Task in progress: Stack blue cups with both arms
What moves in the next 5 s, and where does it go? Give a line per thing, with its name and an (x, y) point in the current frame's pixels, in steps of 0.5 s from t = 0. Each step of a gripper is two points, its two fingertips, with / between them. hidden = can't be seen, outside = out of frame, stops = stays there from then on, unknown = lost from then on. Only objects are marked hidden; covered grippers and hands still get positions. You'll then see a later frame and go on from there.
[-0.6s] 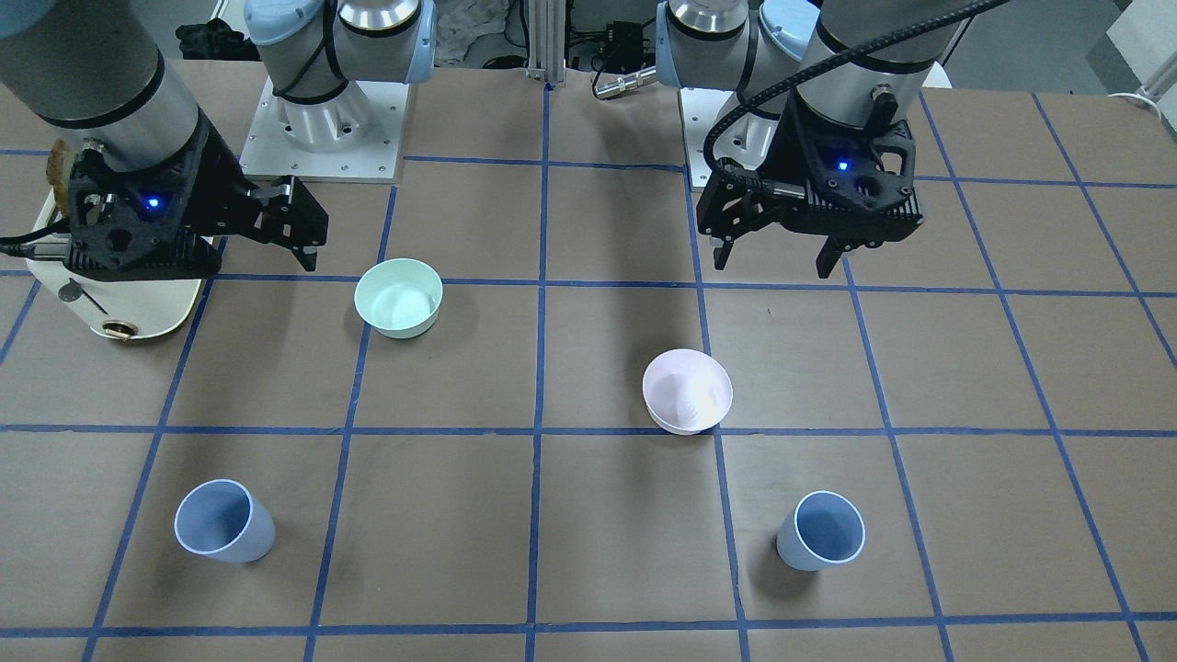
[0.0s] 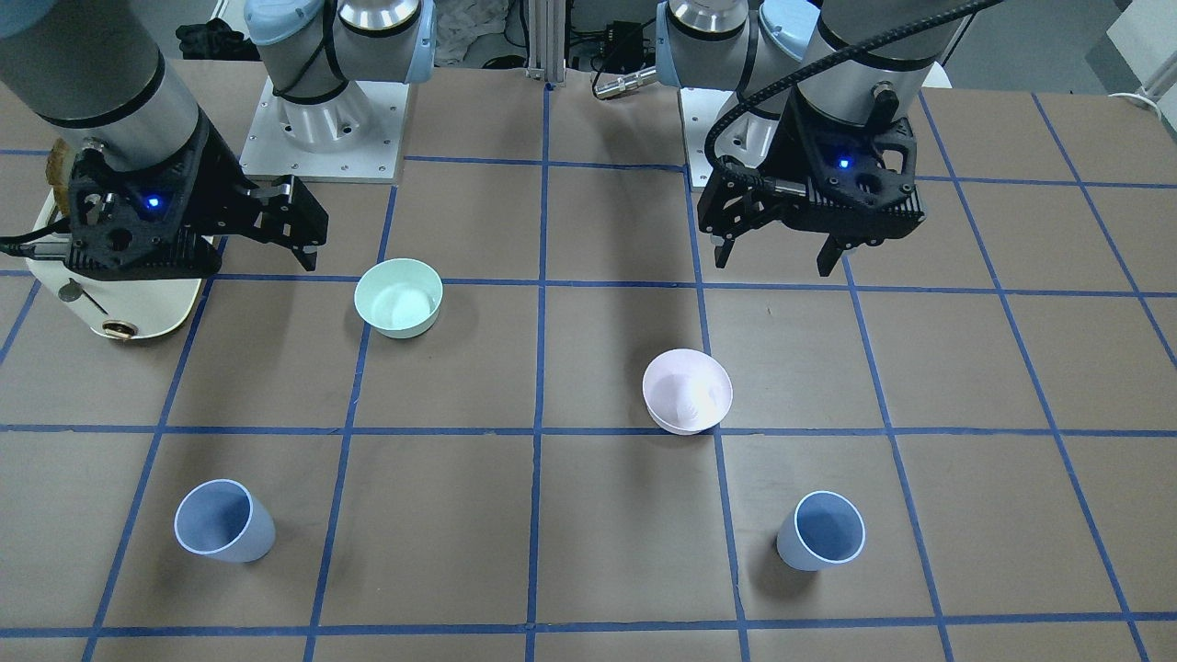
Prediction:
blue cup: (820, 531) (820, 531) (820, 531) (820, 532) (819, 533) (818, 534) (815, 535) (718, 517) (589, 491) (573, 480) (558, 469)
robot's left gripper: (815, 271)/(721, 264) (817, 269)/(723, 262) (815, 270)/(722, 262) (808, 284)/(717, 276) (818, 429)/(736, 428) (846, 521)/(769, 527) (817, 529)/(782, 533) (718, 519)/(715, 520) (551, 474)/(547, 475) (522, 461)/(518, 461) (545, 452)/(498, 462)
robot's right gripper: (311, 264)/(214, 268) (310, 264)/(214, 268) (310, 264)/(213, 268) (311, 264)/(214, 268) (293, 278)/(195, 280) (195, 402)/(95, 397) (173, 508)/(81, 502) (192, 528)/(107, 522) (211, 518)/(131, 512) (212, 518)/(152, 514) (191, 519)/(187, 519)

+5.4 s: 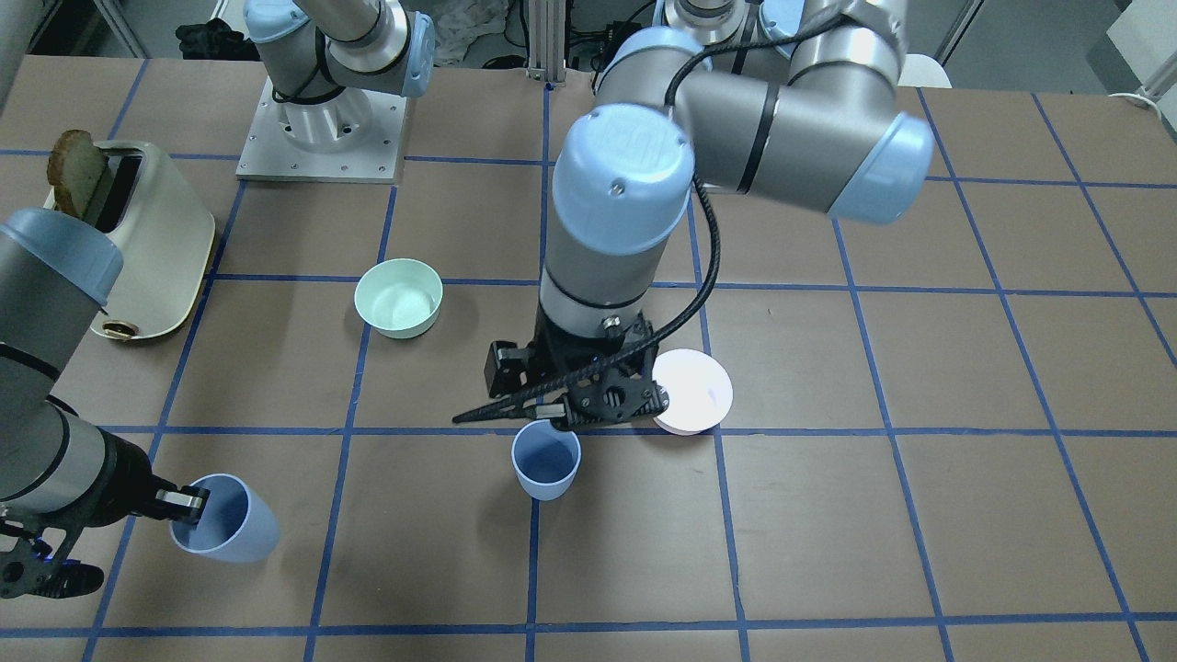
blue cup: (224, 517) (355, 468) (486, 420) (535, 405) (546, 405) (542, 417) (538, 431) (538, 438) stops
robot's left gripper: (606, 392)/(522, 405) (727, 242)/(636, 239) (808, 233)/(719, 229) (856, 243)/(763, 241) stops
robot's right gripper: (199, 513)/(195, 512) (309, 460)/(305, 458) (469, 405)/(465, 404) (517, 387)/(513, 385) (519, 393)/(515, 391) (519, 409)/(515, 408) (510, 419)/(505, 418) (525, 431)/(485, 417) (522, 434)/(445, 406) (422, 403)/(332, 392) (313, 320)/(217, 316)

